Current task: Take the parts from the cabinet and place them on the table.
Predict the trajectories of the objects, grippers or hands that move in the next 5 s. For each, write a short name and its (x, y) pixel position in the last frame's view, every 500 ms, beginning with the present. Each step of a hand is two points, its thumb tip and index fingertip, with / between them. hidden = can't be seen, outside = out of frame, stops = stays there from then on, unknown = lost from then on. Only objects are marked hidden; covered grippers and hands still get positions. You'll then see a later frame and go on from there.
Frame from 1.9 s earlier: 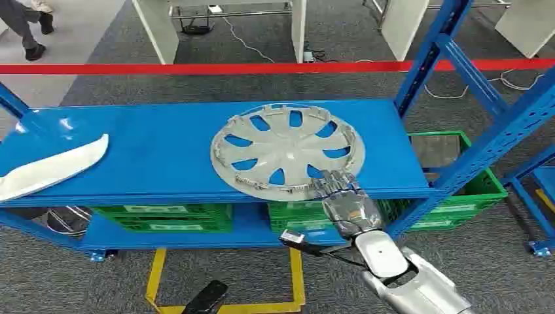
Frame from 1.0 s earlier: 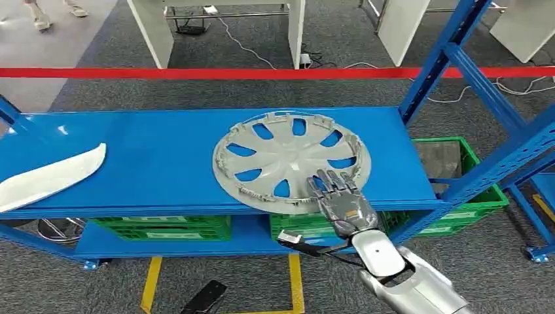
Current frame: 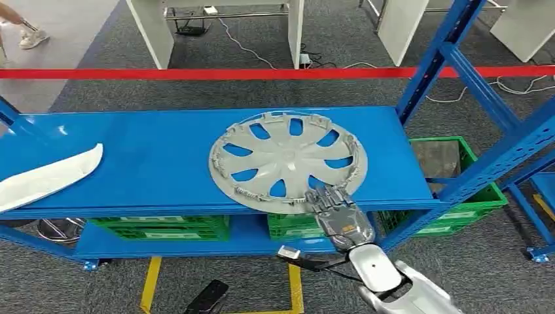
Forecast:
silver wheel hubcap: (288, 161) (288, 161) (288, 161) (288, 161) (288, 161) (288, 161) (289, 162) (289, 162) (292, 163) (299, 164) (299, 163)
right robot hand: (314, 211)/(307, 193) (313, 211)/(306, 194) (309, 212)/(302, 195) (305, 211)/(297, 193) (302, 210)/(293, 192) (299, 209)/(289, 191) (298, 209)/(289, 194) (297, 208)/(288, 197) (297, 207)/(287, 199) (299, 203)/(288, 199) (299, 201)/(288, 196)

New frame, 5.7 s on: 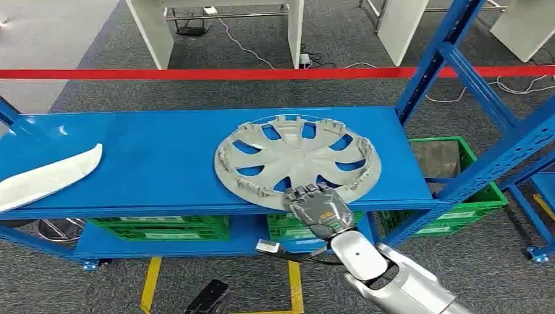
silver wheel hubcap: (298, 162) (301, 157) (303, 153) (300, 148) (307, 151) (306, 156) (302, 162) (296, 172) (283, 197) (272, 218) (273, 221)
right robot hand: (299, 198)/(287, 193) (305, 188)/(291, 182) (310, 178)/(296, 171) (312, 176)/(297, 168) (319, 180)/(304, 172) (320, 184)/(305, 176) (318, 189)/(304, 181) (317, 198)/(301, 190) (312, 224)/(295, 217) (309, 244)/(290, 239) (309, 246)/(291, 241)

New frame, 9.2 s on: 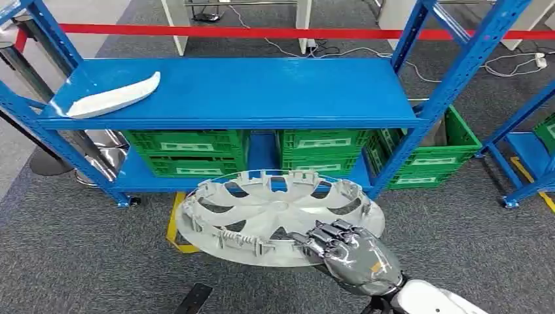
silver wheel hubcap: (280, 219) (279, 219) (275, 220) (273, 220) (279, 221) (283, 221) (286, 222) (289, 223) stops
right robot hand: (309, 240)/(290, 234) (309, 240)/(290, 234) (307, 241)/(288, 235) (307, 242)/(288, 236) (310, 242)/(291, 236) (312, 242)/(293, 236) (314, 243)/(295, 237) (316, 244)/(297, 238) (318, 246)/(299, 240) (319, 249)/(300, 243) (323, 249)/(305, 243)

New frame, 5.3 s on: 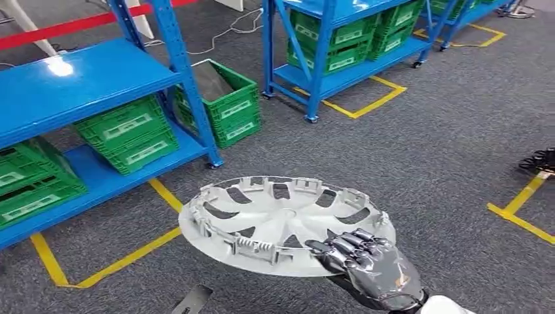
silver wheel hubcap: (287, 226) (311, 217) (309, 219) (319, 219) (287, 224) (282, 219) (314, 224) (354, 231) (367, 233) (409, 244) (428, 245)
right robot hand: (323, 250)/(305, 243) (334, 241)/(317, 232) (333, 243)/(316, 234) (338, 243)/(321, 234) (311, 250)/(293, 244) (298, 243)/(280, 235) (325, 248)/(309, 239) (362, 257)/(348, 247) (374, 260)/(359, 250) (407, 272)/(392, 260) (428, 274)/(412, 261)

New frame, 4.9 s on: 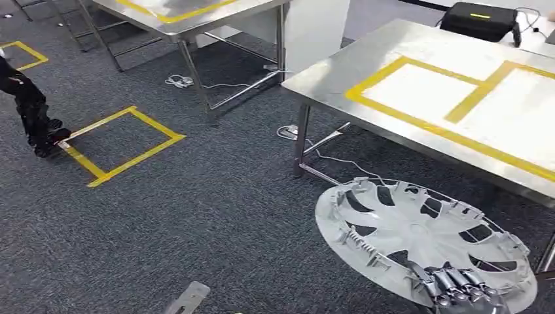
silver wheel hubcap: (426, 247) (439, 238) (452, 229) (464, 222) (470, 224) (466, 221) (465, 215) (465, 209) (477, 166) (491, 113) (486, 102)
right robot hand: (424, 275)/(408, 263) (444, 268)/(428, 256) (464, 261)/(448, 249) (477, 254)/(460, 243) (476, 254)/(459, 242) (476, 253)/(459, 241) (478, 248)/(460, 236) (479, 242)/(462, 231) (493, 197)/(479, 183) (510, 142)/(500, 124) (506, 129)/(495, 110)

